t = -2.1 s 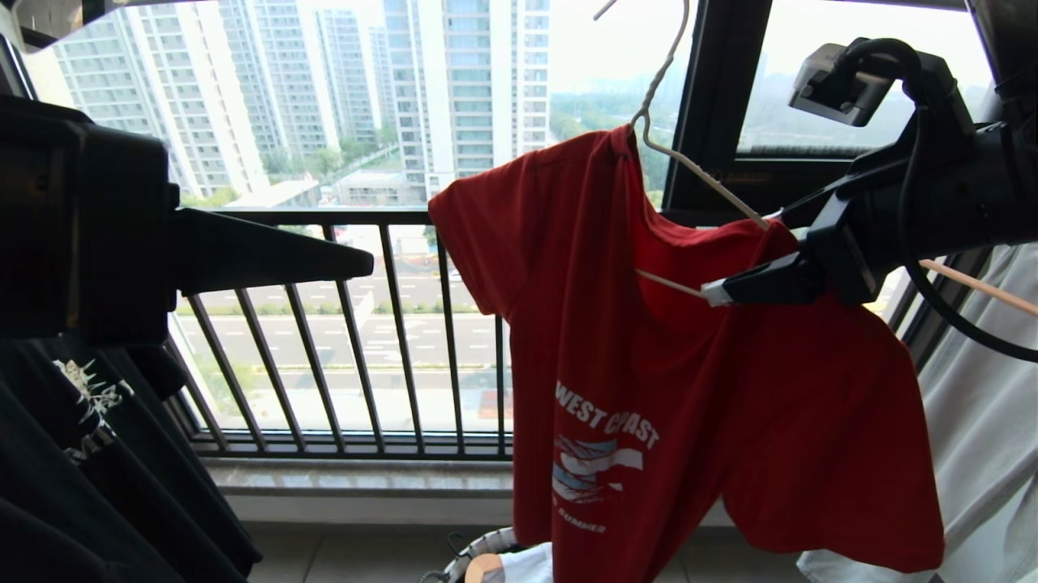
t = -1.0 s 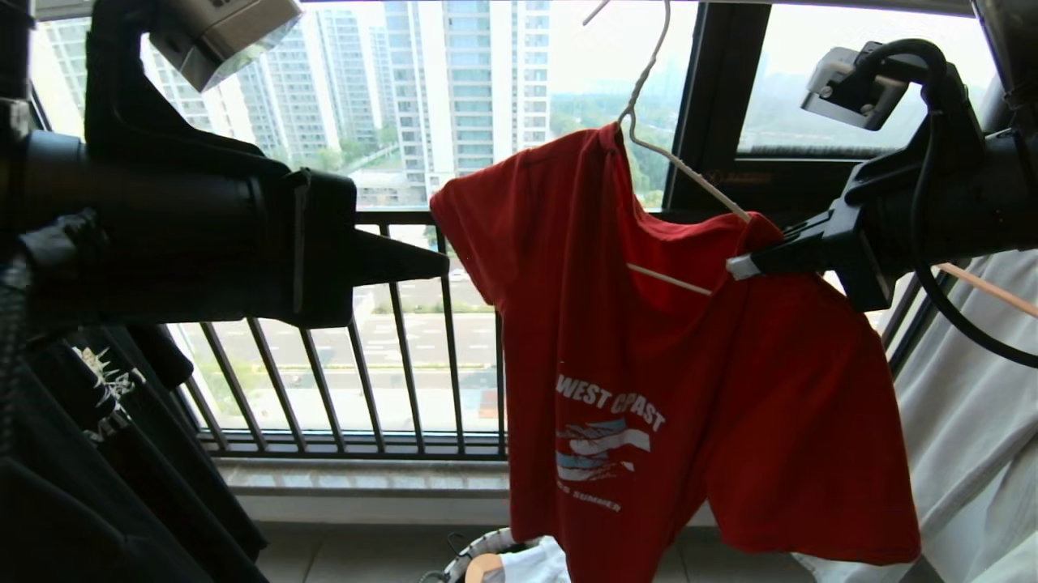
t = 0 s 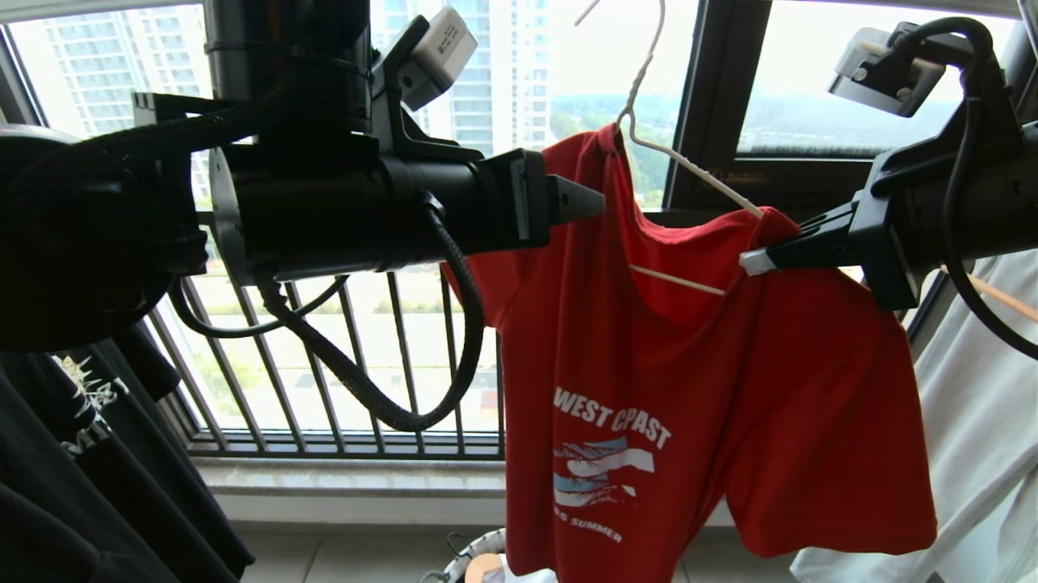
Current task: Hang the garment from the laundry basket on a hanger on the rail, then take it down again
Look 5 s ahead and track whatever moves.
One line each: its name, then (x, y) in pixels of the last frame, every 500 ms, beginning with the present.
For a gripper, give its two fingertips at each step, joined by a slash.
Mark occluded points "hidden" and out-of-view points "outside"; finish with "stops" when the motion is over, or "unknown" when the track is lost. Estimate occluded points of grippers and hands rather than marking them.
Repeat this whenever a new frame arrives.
robot's left gripper: (534, 212)/(610, 199) (565, 213)/(643, 203) (602, 201)/(605, 201) (573, 151)/(577, 150) (533, 136)/(537, 135) (528, 151)/(531, 150) (510, 181)/(513, 180) (504, 185)/(516, 182) (486, 199)/(548, 191) (463, 165)/(529, 154) (481, 142)/(486, 141)
robot's right gripper: (749, 256)/(751, 252) (757, 255)/(759, 251) (766, 254)/(768, 250) (759, 259)/(762, 256) (763, 261)/(765, 258) (769, 263)/(772, 259) (771, 259)/(773, 255) (770, 258)/(773, 254) (767, 260)/(770, 256) (767, 260)/(769, 256) (759, 274)/(777, 246)

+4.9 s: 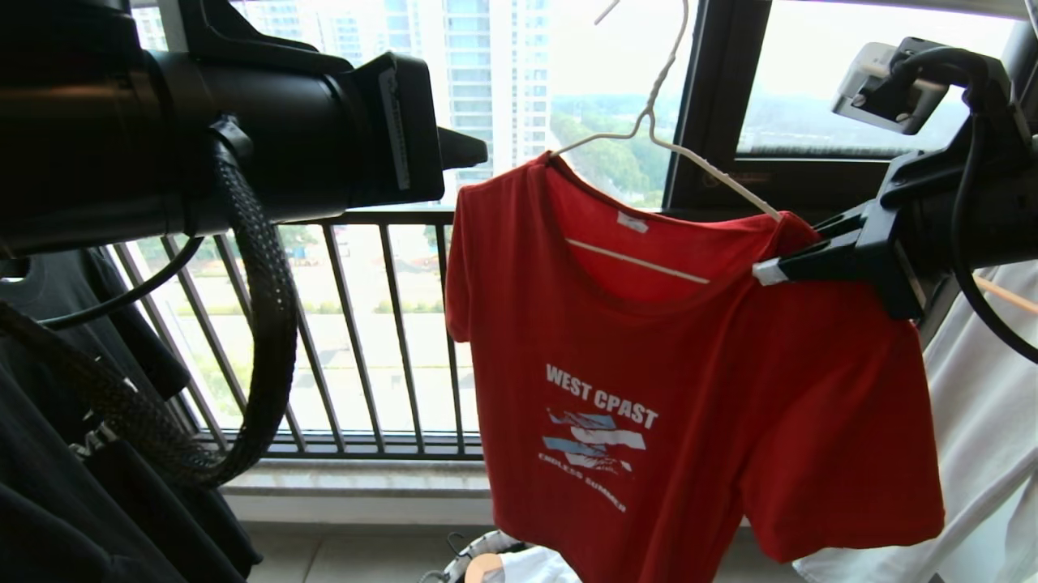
robot's left gripper: (482, 145)/(486, 144) (475, 130)/(479, 129) (480, 150)/(484, 149) (472, 201)/(476, 202) (263, 341)/(266, 343) outside outside outside outside outside outside
robot's right gripper: (762, 266)/(772, 251) (763, 323)/(793, 269) (844, 336)/(882, 253) (976, 295)/(996, 238) outside outside outside outside outside stops

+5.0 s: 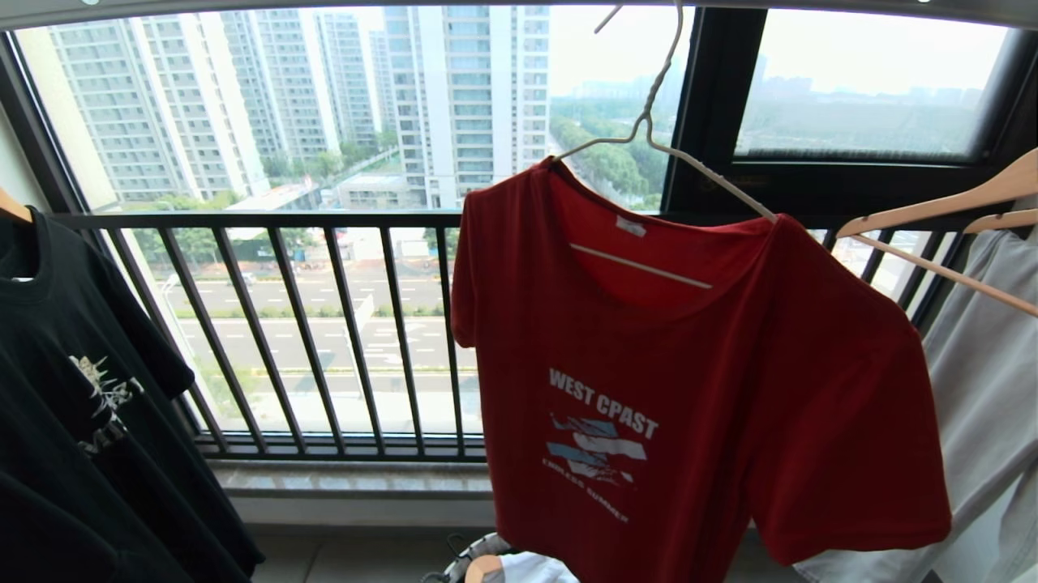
robot's right gripper: outside outside outside outside outside outside outside outside outside outside (908, 152)/(910, 152)

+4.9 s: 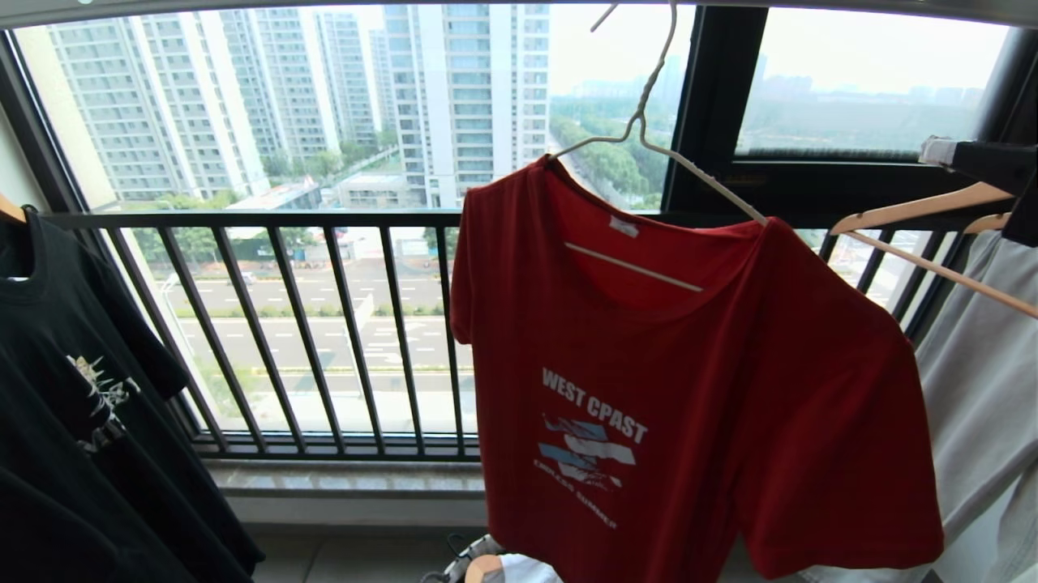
red printed T-shirt: (684, 384) (689, 382) (689, 384) (686, 384) (683, 384) (686, 384) (674, 378) (647, 364) (644, 358) (661, 358) (682, 359)
white wire hanger: (644, 188) (651, 186) (652, 186) (647, 187) (642, 188) (645, 188) (643, 186) (635, 181) (638, 174) (655, 168) (678, 161)
robot's right gripper: (928, 151)/(929, 151) (822, 144)/(824, 144) (825, 108)/(826, 108) (746, 103)/(781, 106) (642, 151)/(695, 135) (597, 160)/(657, 142) (590, 158)/(638, 145) (606, 155)/(610, 154) (609, 143)/(612, 142) (623, 137)/(627, 136) (645, 127)/(649, 127)

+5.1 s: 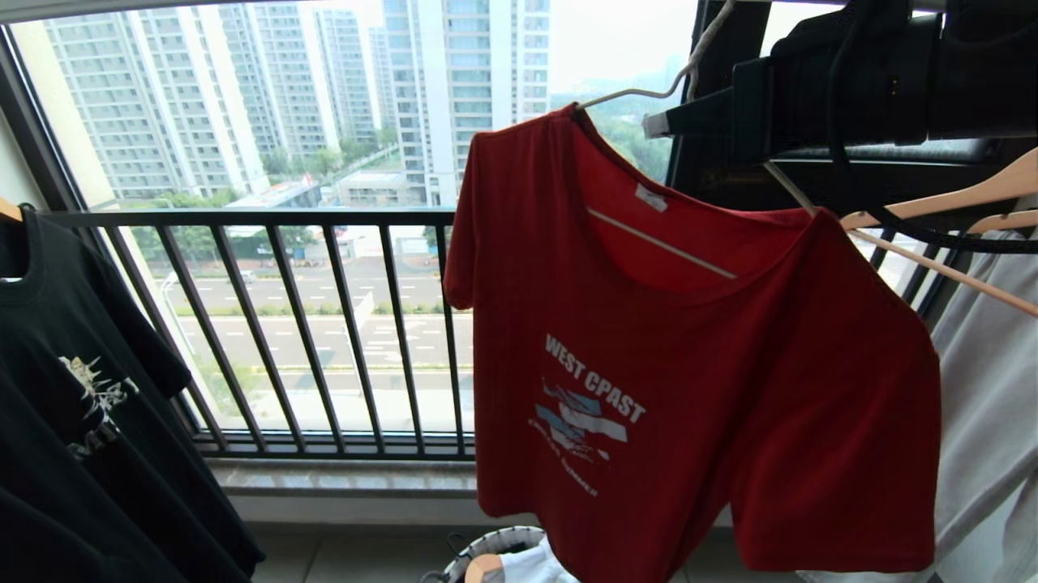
red printed T-shirt: (688, 360) (706, 395) (725, 431) (701, 474) (668, 483) (644, 492) (624, 508) (629, 507) (634, 503) (624, 488) (606, 466)
white wire hanger: (684, 159) (707, 189) (730, 219) (697, 270) (661, 285) (632, 299) (608, 319) (609, 315) (610, 310) (609, 303) (607, 296)
robot's left gripper: outside outside outside (69, 564)/(73, 567) (350, 352)/(352, 353) (454, 313)/(489, 318) (444, 300)/(513, 306) (425, 299)/(506, 311) (417, 293)/(485, 305) (443, 289)/(446, 289) (390, 251)/(392, 251)
robot's right gripper: (652, 120)/(656, 119) (683, 104)/(686, 103) (686, 174)/(688, 173) (653, 236)/(656, 235) (621, 263)/(625, 262) (588, 276)/(591, 275) (570, 289)/(573, 288) (572, 286)/(575, 285) (576, 281)/(580, 280) (579, 276)/(583, 276) (582, 272)/(586, 272)

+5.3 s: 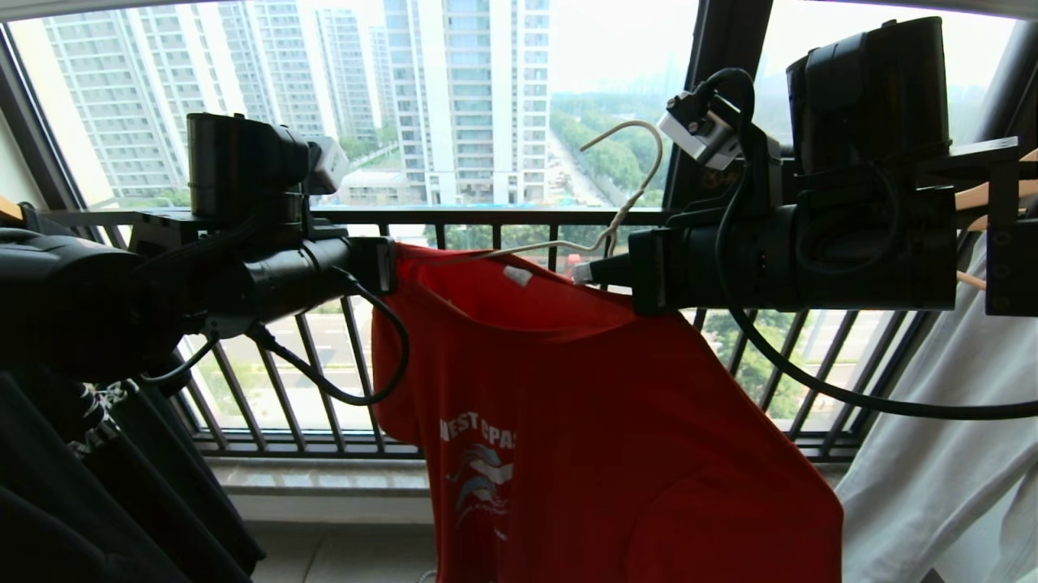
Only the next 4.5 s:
red printed T-shirt: (597, 453) (597, 451) (600, 451) (602, 458) (603, 465) (603, 472) (610, 465) (570, 413) (540, 405) (548, 415)
white wire hanger: (607, 291) (605, 287) (603, 284) (596, 295) (587, 307) (578, 318) (589, 283) (577, 229) (561, 245) (572, 238)
robot's left gripper: (379, 254)/(382, 254) (393, 247)/(395, 247) (403, 247)/(405, 246) (406, 255)/(408, 254) (411, 259)/(412, 258) (420, 254)/(421, 252) (428, 274)/(429, 272) (443, 276)/(444, 274) (427, 250)/(428, 249) (396, 241)/(398, 240)
robot's right gripper: (587, 270)/(591, 270) (589, 268)/(593, 267) (588, 268)/(591, 267) (589, 267)/(592, 267) (568, 292)/(572, 291) (559, 308)/(562, 307) (561, 278)/(565, 277) (552, 214)/(556, 215) (544, 237)/(548, 237) (564, 225)/(568, 224)

